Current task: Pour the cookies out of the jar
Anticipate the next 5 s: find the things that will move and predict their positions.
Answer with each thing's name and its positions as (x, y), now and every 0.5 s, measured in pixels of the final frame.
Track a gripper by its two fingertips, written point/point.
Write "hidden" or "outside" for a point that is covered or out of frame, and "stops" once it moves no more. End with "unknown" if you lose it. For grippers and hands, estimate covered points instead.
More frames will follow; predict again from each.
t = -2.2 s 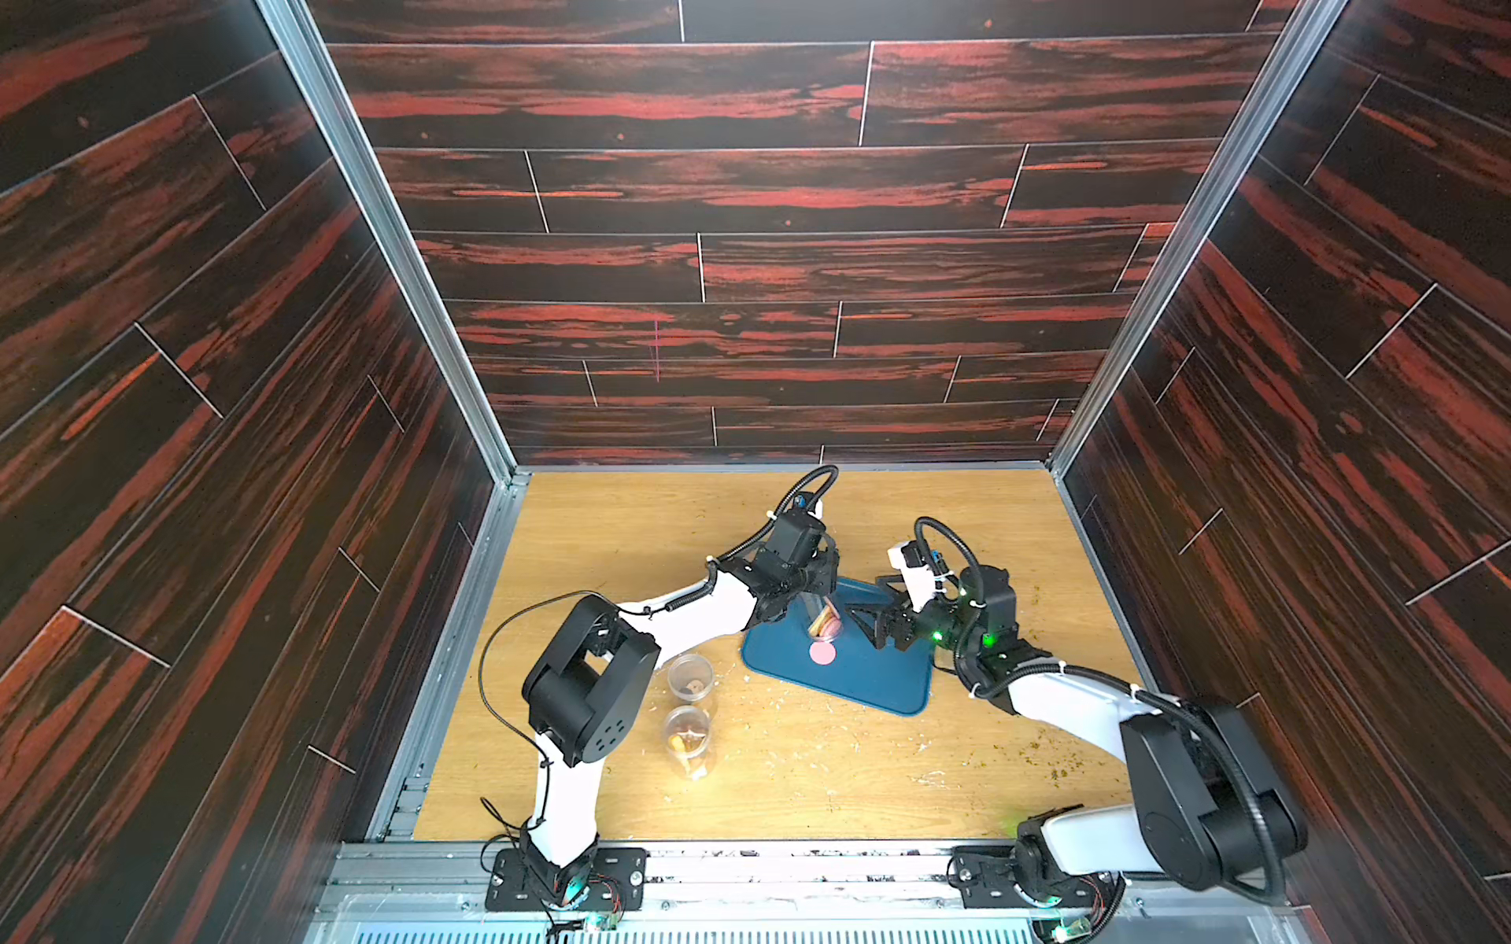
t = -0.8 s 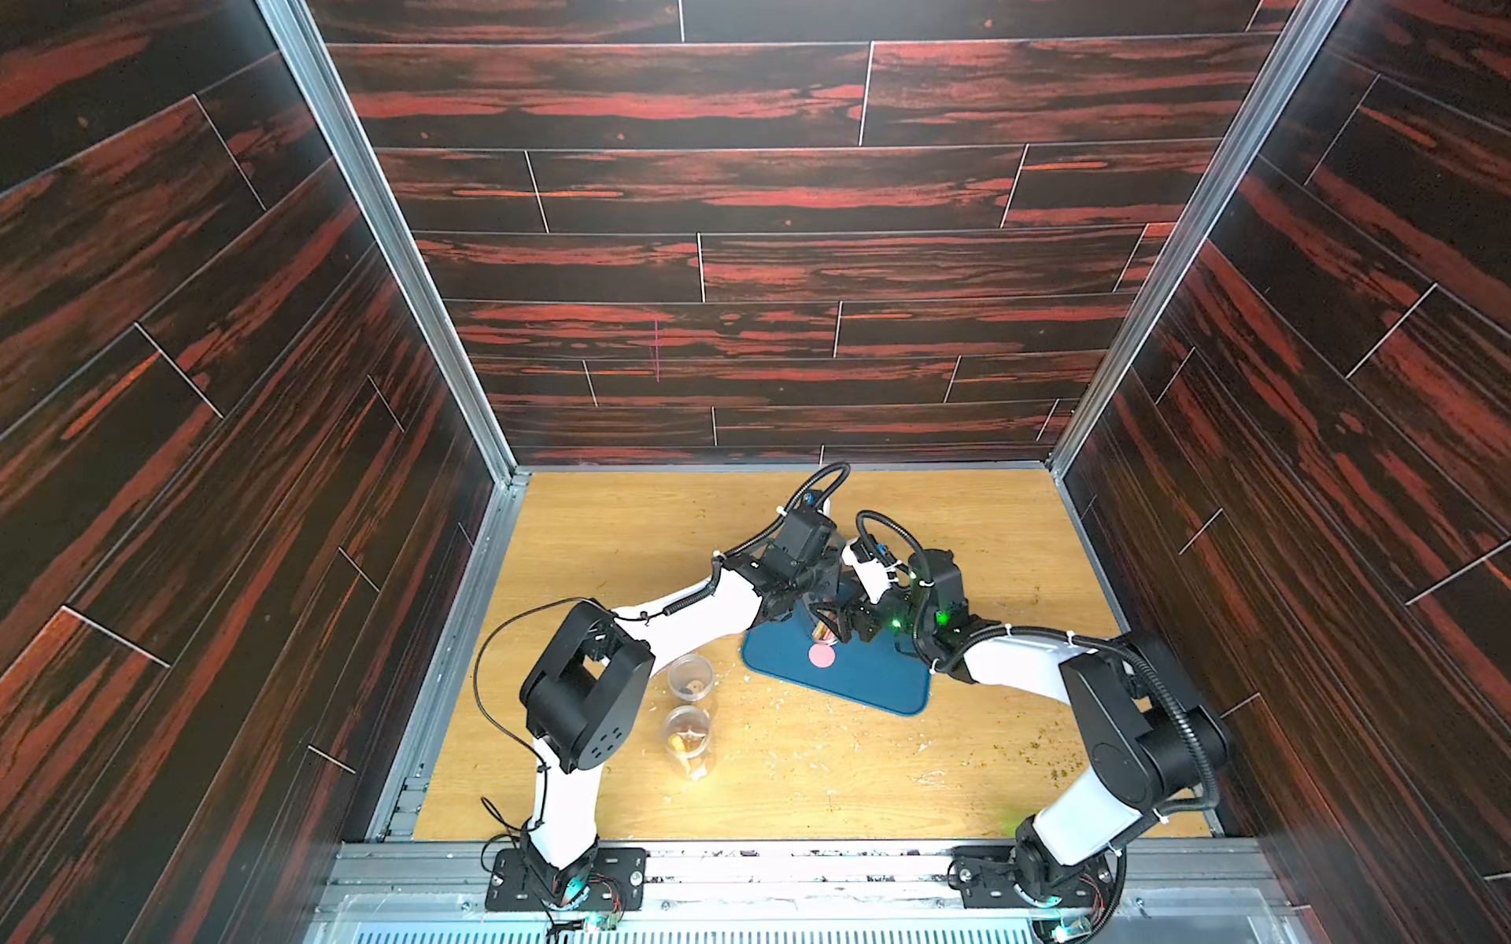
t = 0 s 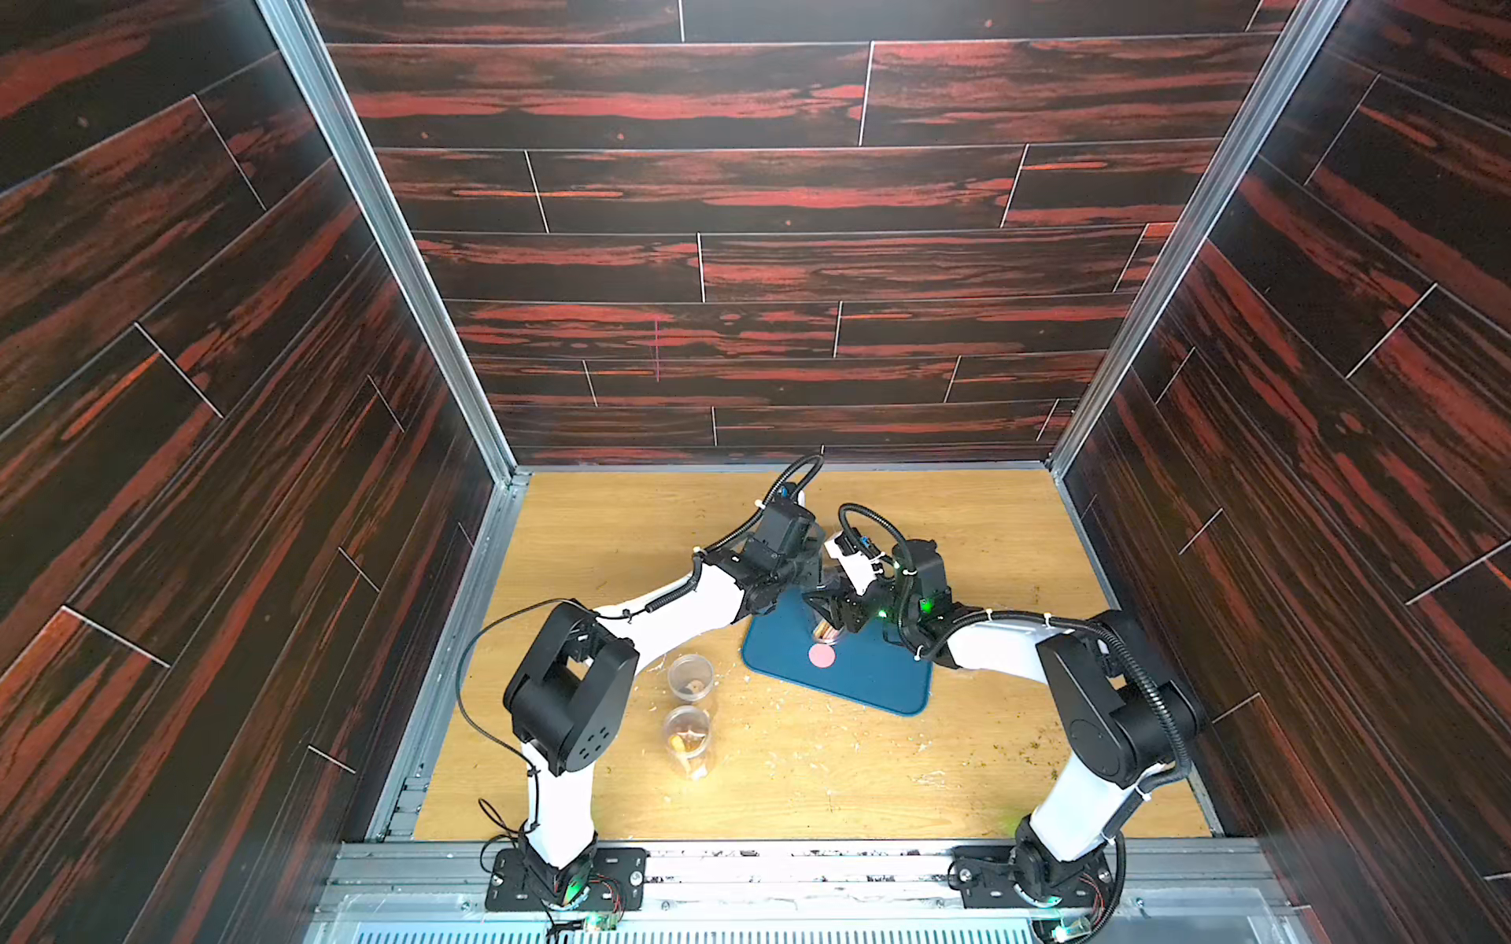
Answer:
clear plastic jar: (826, 604) (832, 604) (837, 597) (848, 589) (851, 586) (871, 583) (899, 573) (899, 566) (911, 590) (892, 589) (873, 588)
rectangular yellow cookie: hidden hidden hidden (841, 611) (842, 611) (858, 602) (883, 581) (881, 571) (892, 595) (876, 601) (860, 607)
robot's left gripper: (793, 549)/(818, 550) (765, 549)/(791, 548) (747, 576)/(775, 569) (741, 591)/(778, 581) (740, 588)/(782, 587) stops
robot's right gripper: (805, 590)/(827, 569) (812, 585)/(836, 567) (820, 577)/(849, 557) (837, 573)/(866, 558) (833, 569)/(861, 552) (912, 538)/(932, 540) (924, 536)/(918, 555) (927, 528)/(918, 549) (930, 550)/(937, 567) (858, 591)/(885, 581) (848, 592)/(877, 577)

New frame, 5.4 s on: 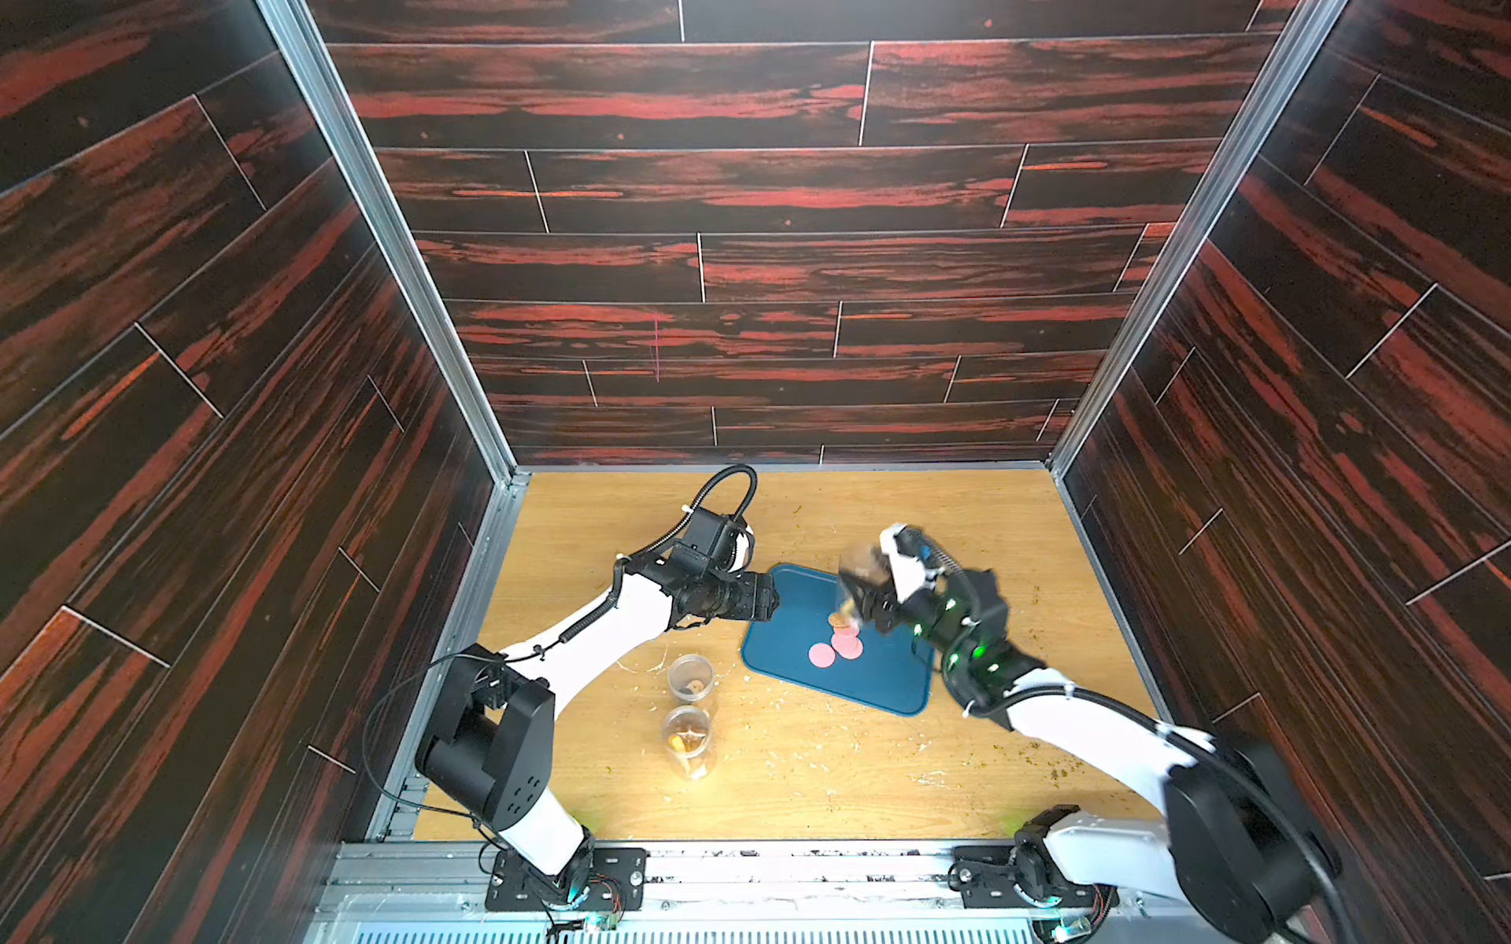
clear plastic jar: (857, 588) (871, 583) (886, 578) (894, 574) (898, 577) (899, 584) (896, 589) (893, 586) (892, 587) (895, 595) (894, 605)
rectangular yellow cookie: (848, 611) (860, 599) (872, 586) (880, 579) (883, 582) (884, 590) (878, 599) hidden (878, 602) (880, 609) (878, 619)
robot's left gripper: (735, 600)/(777, 601) (734, 599)/(777, 600) (741, 588)/(782, 589) (776, 561)/(820, 564) (814, 564)/(857, 569) (843, 539)/(900, 546) (854, 575)/(908, 578) (863, 596)/(911, 595) (874, 590)/(906, 589) (870, 595)/(909, 594) (803, 600)/(853, 596)
robot's right gripper: (846, 569)/(876, 552) (872, 549)/(896, 545) (902, 537)/(894, 563) (915, 545)/(897, 575) (918, 545)/(899, 574) (916, 550)/(899, 581) (906, 562)/(892, 595) (902, 547)/(892, 580) (900, 545)/(898, 577) (899, 550)/(898, 582) (903, 563)/(922, 581)

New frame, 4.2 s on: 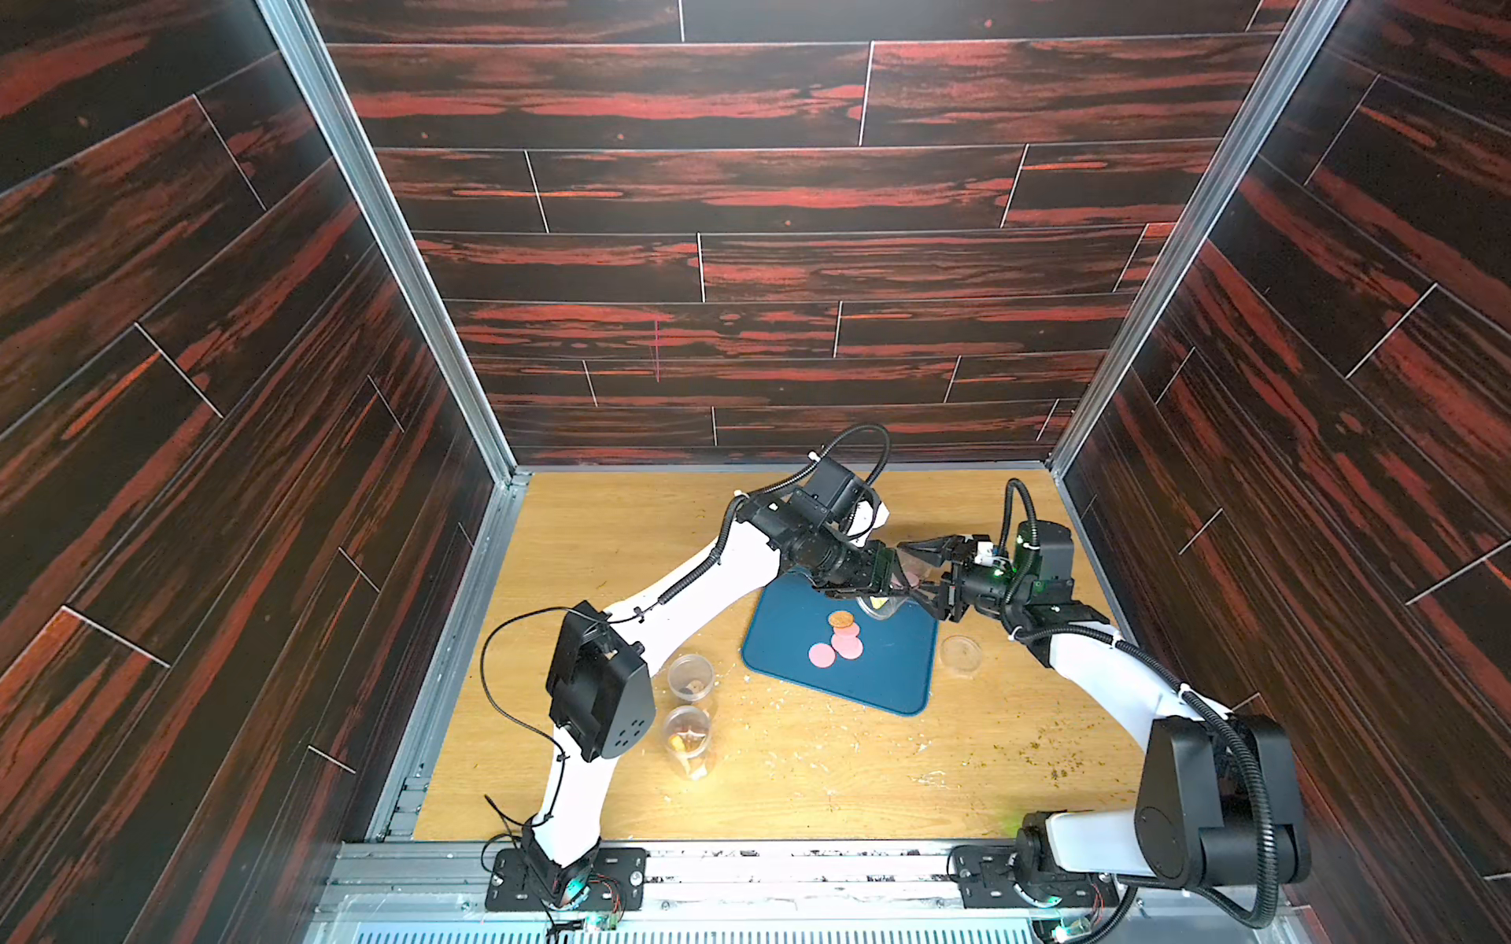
round pink cookie: hidden (909, 592) (886, 615) (876, 667) (883, 691) stops
rectangular yellow cookie: (878, 602) (882, 614) (869, 620) (868, 608) (887, 601) (861, 643) (845, 668) (845, 668) (845, 668) hidden hidden
robot's left gripper: (873, 592)/(907, 590) (857, 603)/(905, 602) (765, 577)/(814, 568) (765, 577)/(814, 568) (763, 586)/(812, 578) (759, 599)/(809, 591) (763, 601)/(812, 593) (769, 581)/(820, 583) (801, 582)/(845, 637) (852, 593)/(881, 662) (851, 576)/(884, 638)
robot's right gripper: (900, 547)/(899, 579) (897, 556)/(900, 586) (884, 567)/(913, 571) (871, 567)/(906, 561) (891, 548)/(921, 551) (860, 588)/(893, 577) (891, 537)/(917, 542) (866, 568)/(876, 595) (864, 577)/(869, 611) (873, 563)/(874, 599) (881, 557)/(879, 594)

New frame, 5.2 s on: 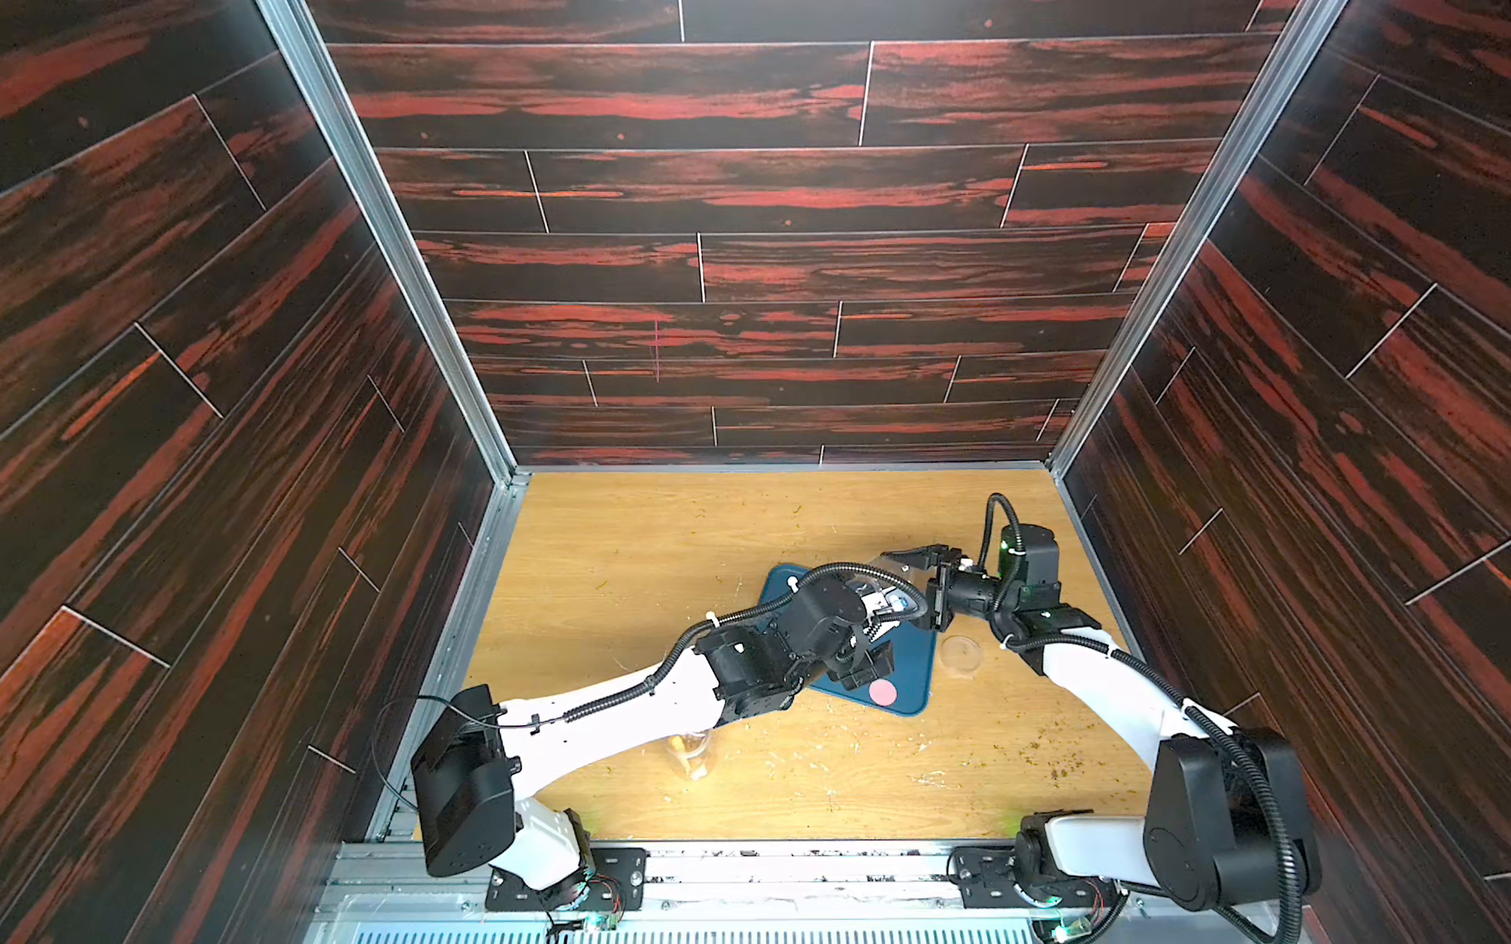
clear plastic jar: (895, 590) (895, 589) (895, 588) (895, 588) (895, 588) (895, 587) (873, 579) (819, 562) (751, 545) (812, 527) (839, 537)
robot's left gripper: (849, 575)/(885, 638) (808, 529)/(864, 587) (839, 572)/(881, 635) (853, 567)/(886, 615) (855, 575)/(880, 612) (855, 574)/(879, 612) (849, 575)/(872, 611) (792, 550)/(822, 579) (727, 524)/(761, 537) (807, 517)/(839, 525) (824, 528)/(856, 538)
robot's right gripper: (883, 559)/(880, 595) (880, 570)/(878, 606) (881, 561)/(879, 597) (880, 560)/(878, 597) (879, 560)/(877, 596) (879, 558)/(877, 595) (878, 546)/(877, 600) (907, 541)/(918, 592) (932, 539)/(965, 579) (947, 538)/(986, 575) (945, 542)/(985, 579)

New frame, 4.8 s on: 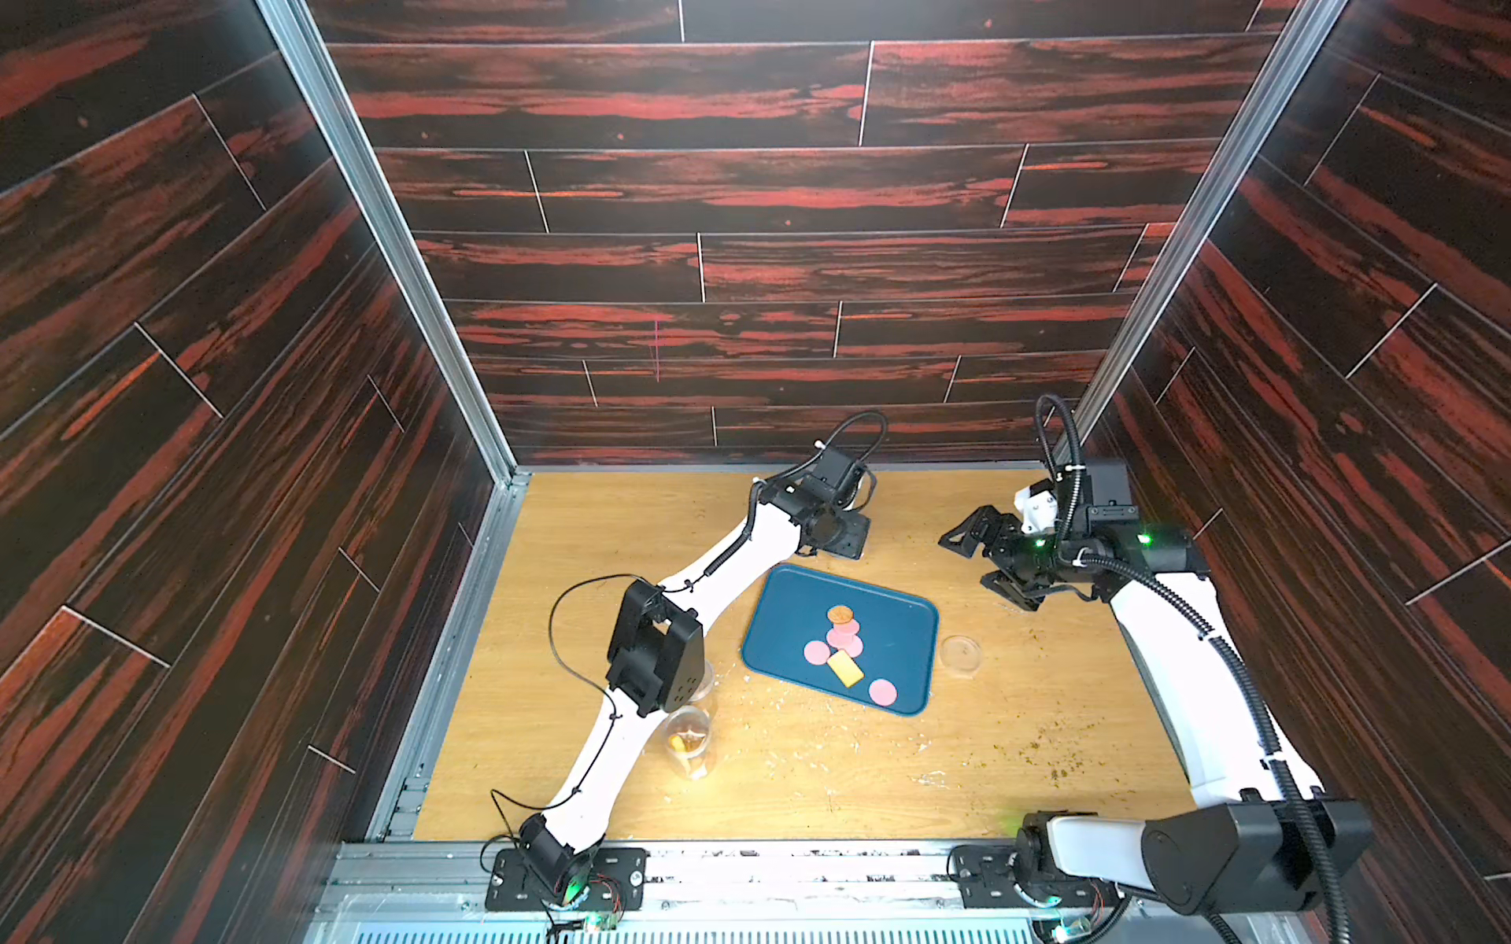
robot's left gripper: (828, 531)/(860, 540) (819, 534)/(850, 544) (817, 542)/(848, 554) (812, 545)/(847, 559) (814, 539)/(854, 554) (811, 535)/(861, 555) (813, 508)/(868, 526) (736, 517)/(799, 526) (648, 641)/(709, 633) (664, 671)/(720, 665) (672, 675)/(720, 673)
robot's right gripper: (947, 542)/(988, 579) (941, 547)/(980, 584) (937, 554)/(975, 592) (933, 552)/(969, 590) (933, 552)/(969, 590) (932, 552)/(968, 591) (932, 545)/(971, 584) (912, 545)/(953, 572) (861, 570)/(908, 588) (844, 573)/(891, 589) (843, 574)/(890, 591)

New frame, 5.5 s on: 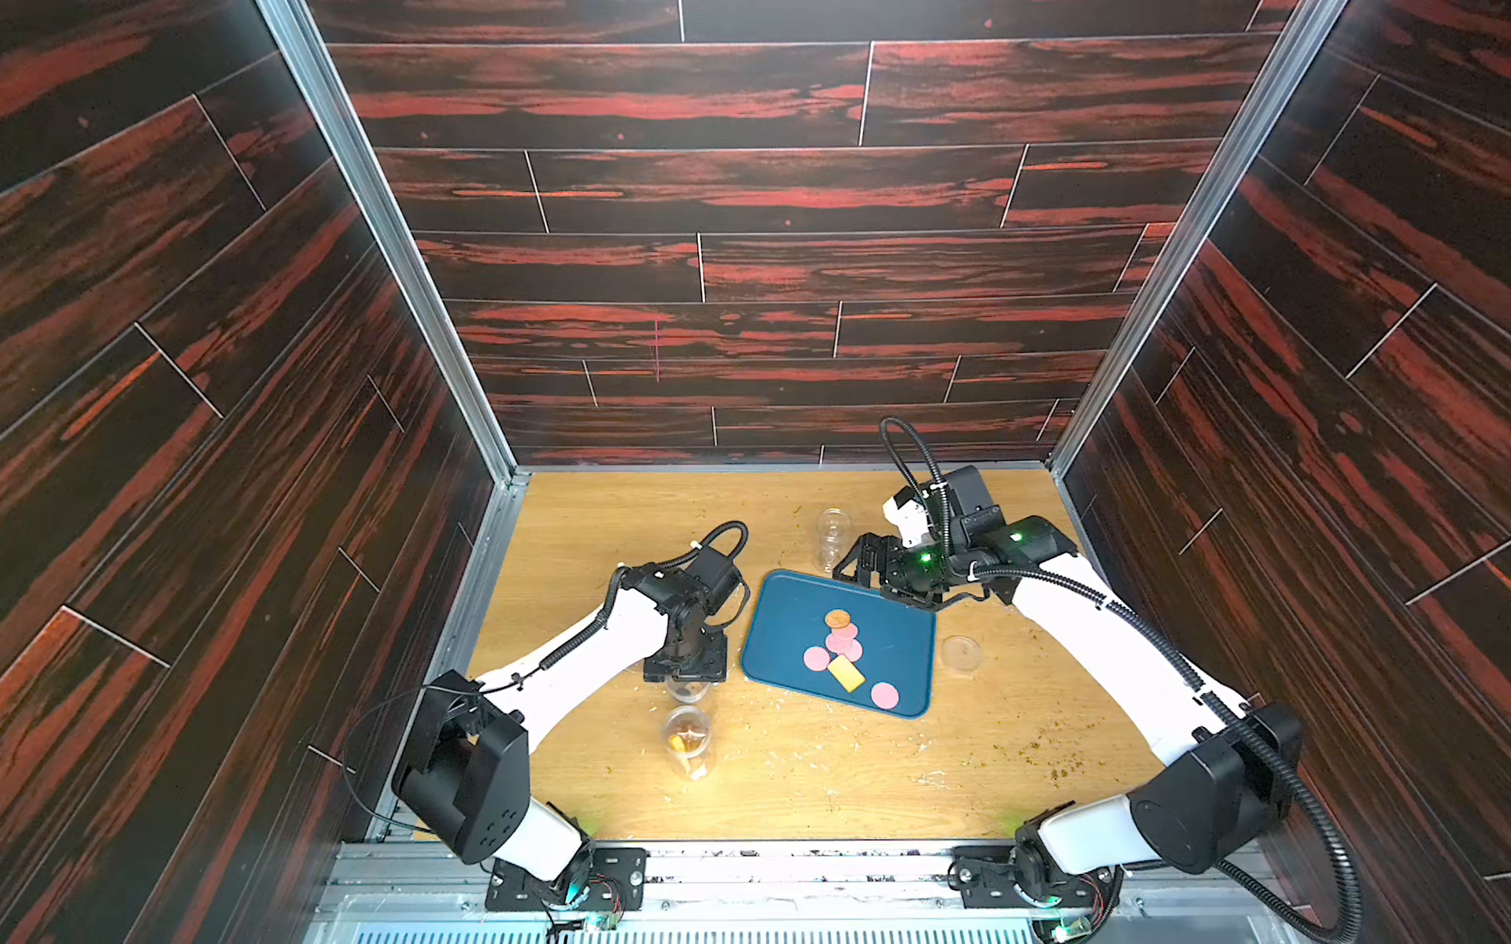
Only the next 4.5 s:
clear plastic jar: (689, 682) (694, 650) (705, 605) (733, 559) (748, 534) (756, 533) (765, 539) (765, 541) (771, 543) (784, 543)
robot's left gripper: (671, 675)/(714, 675) (670, 648)/(713, 646) (678, 602)/(713, 581) (709, 556)/(729, 524) (726, 541)/(737, 506) (734, 537)/(743, 502) stops
robot's right gripper: (840, 572)/(885, 589) (828, 573)/(870, 590) (800, 575)/(824, 600) (791, 564)/(801, 597) (787, 536)/(786, 573) (785, 519)/(780, 555) (783, 510)/(776, 542) (787, 509)/(779, 538) (794, 518)/(785, 546) (810, 517)/(799, 545)

